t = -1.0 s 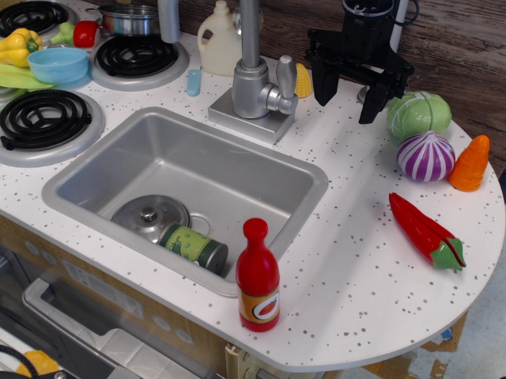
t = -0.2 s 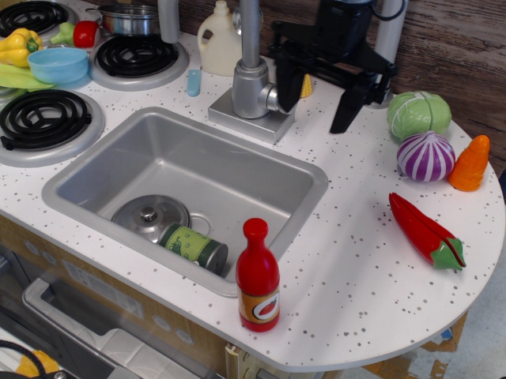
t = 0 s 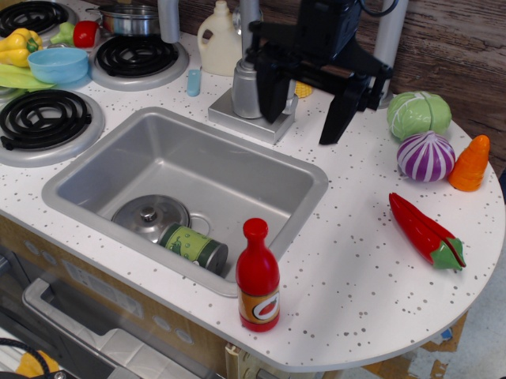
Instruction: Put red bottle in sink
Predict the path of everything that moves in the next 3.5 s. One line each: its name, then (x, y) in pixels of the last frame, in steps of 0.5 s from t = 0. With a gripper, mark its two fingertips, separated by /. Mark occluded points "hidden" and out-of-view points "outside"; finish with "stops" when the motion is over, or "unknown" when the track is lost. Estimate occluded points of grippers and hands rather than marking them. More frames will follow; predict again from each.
red sauce bottle: (258, 280) (258, 280) (258, 280) (264, 282) (271, 275) (258, 190) (236, 167) (234, 181)
black robot gripper: (270, 122)/(327, 144) (244, 178)/(308, 201) (232, 238)/(296, 261) (242, 263)/(286, 279) (251, 255)/(280, 266) (243, 169)/(267, 179) (221, 148)/(239, 156) (219, 162)/(237, 171)

